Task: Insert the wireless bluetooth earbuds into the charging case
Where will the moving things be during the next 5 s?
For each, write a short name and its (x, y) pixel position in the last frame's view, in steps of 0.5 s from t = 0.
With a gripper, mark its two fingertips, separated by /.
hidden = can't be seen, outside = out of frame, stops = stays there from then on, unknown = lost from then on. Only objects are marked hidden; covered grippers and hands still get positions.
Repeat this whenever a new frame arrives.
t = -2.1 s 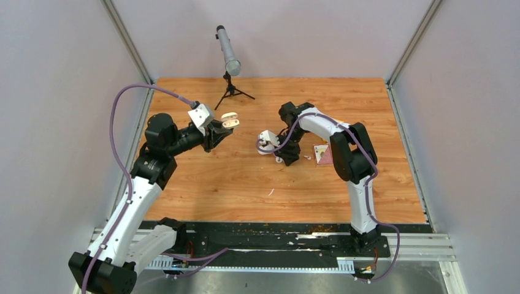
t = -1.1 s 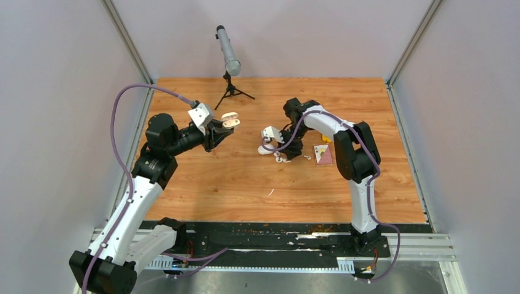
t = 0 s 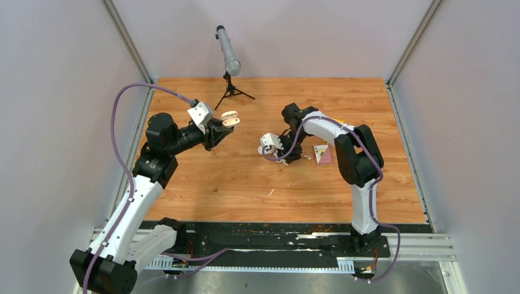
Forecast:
white earbud: (284, 162) (283, 162) (281, 162) (290, 163) (303, 163) hidden hidden hidden (299, 170) stops
robot's right gripper: (288, 163)/(285, 155) (285, 164)/(283, 159) (283, 162)/(283, 159) (286, 162)/(286, 161) (291, 153)/(291, 152) (309, 162)/(309, 158) (311, 167)/(311, 163) (298, 171)/(297, 168) (293, 165)/(294, 161) (295, 161)/(300, 159) (298, 165)/(305, 164)

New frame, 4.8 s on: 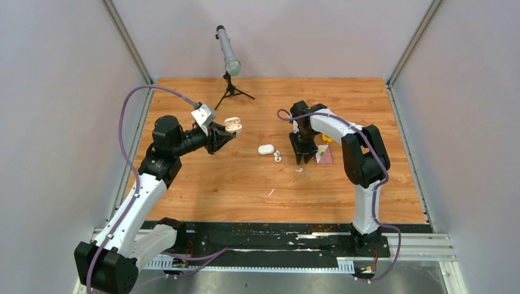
open cream charging case: (233, 125) (233, 124) (233, 124) (235, 125) (241, 129) (247, 132) (254, 131) stops
robot's left gripper: (232, 130)/(235, 134) (232, 130)/(235, 133) (232, 130)/(235, 134) (233, 128)/(235, 132) (233, 128)/(236, 132) (247, 137)/(249, 141) (254, 136)/(256, 141) stops
robot's right gripper: (298, 163)/(304, 162) (300, 171)/(305, 171) (299, 174)/(306, 173) (301, 174)/(305, 173) (299, 160)/(303, 159) (287, 131)/(289, 127) (260, 132)/(262, 126) (246, 128)/(247, 123) stops

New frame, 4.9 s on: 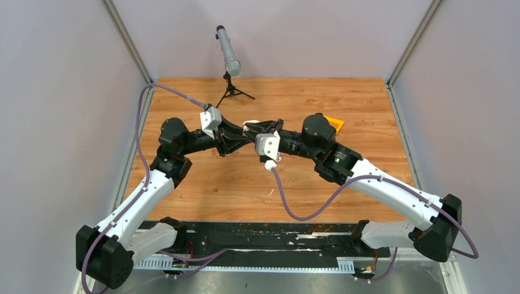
open cream charging case: (251, 128) (251, 128) (250, 127) (249, 127) (248, 126) (247, 125) (245, 121) stops
robot's left gripper: (253, 133)/(254, 138) (252, 132)/(254, 137) (251, 132)/(253, 137) (250, 131)/(252, 136) (250, 132)/(252, 137) (249, 131)/(251, 135) (245, 125)/(248, 129) stops
robot's right gripper: (244, 130)/(244, 126) (244, 129)/(245, 124) (243, 128)/(244, 123) (242, 129)/(244, 120) (240, 131)/(242, 115) (248, 103)/(256, 88) (257, 127)/(263, 120) (251, 122)/(256, 115) (247, 120)/(251, 115) stops

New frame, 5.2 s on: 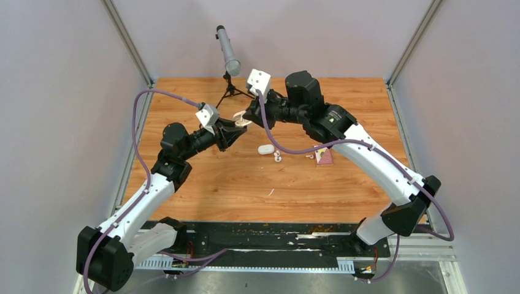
robot's right gripper: (244, 115)/(246, 111) (239, 117)/(240, 113) (240, 119)/(240, 115) (239, 119)/(240, 115) (240, 120)/(240, 116) (240, 121)/(241, 117) (240, 125)/(241, 116) (279, 116)/(287, 100) (308, 153)/(312, 151) (308, 169)/(315, 168) (310, 160)/(317, 159)

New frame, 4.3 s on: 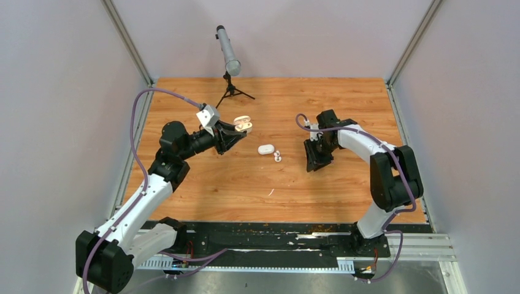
robot's right gripper: (308, 170)/(313, 169) (310, 162)/(318, 161) (311, 158)/(316, 157) (309, 154)/(313, 153) (308, 156)/(314, 154) (310, 156)/(315, 155) (313, 156)/(315, 156) (298, 166)/(299, 164) (302, 184)/(301, 183) (297, 166)/(296, 163) (287, 167)/(288, 161)

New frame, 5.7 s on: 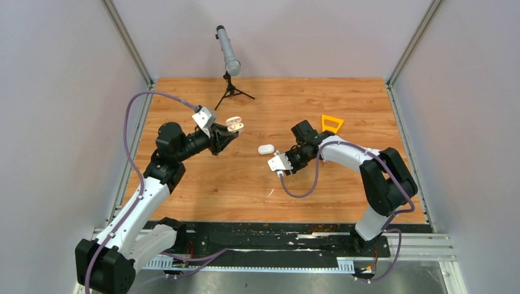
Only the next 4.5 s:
open cream charging case: (235, 124) (234, 124) (234, 123) (234, 123) (234, 123) (234, 123) (234, 123) (235, 123) (238, 121) (245, 109)
robot's left gripper: (234, 130)/(238, 133) (234, 129)/(237, 133) (234, 129)/(237, 132) (234, 129)/(237, 132) (234, 129)/(237, 132) (234, 129)/(237, 132) (234, 128)/(237, 132) (234, 128)/(238, 132) (239, 126)/(242, 130) (246, 115)/(249, 118)
robot's right gripper: (288, 169)/(285, 163) (289, 171)/(286, 167) (288, 171)/(285, 168) (289, 170)/(286, 166) (291, 171)/(289, 168) (291, 172)/(288, 168) (290, 172)/(288, 168) (282, 171)/(281, 168) (276, 114)/(278, 112) (262, 78)/(264, 78)

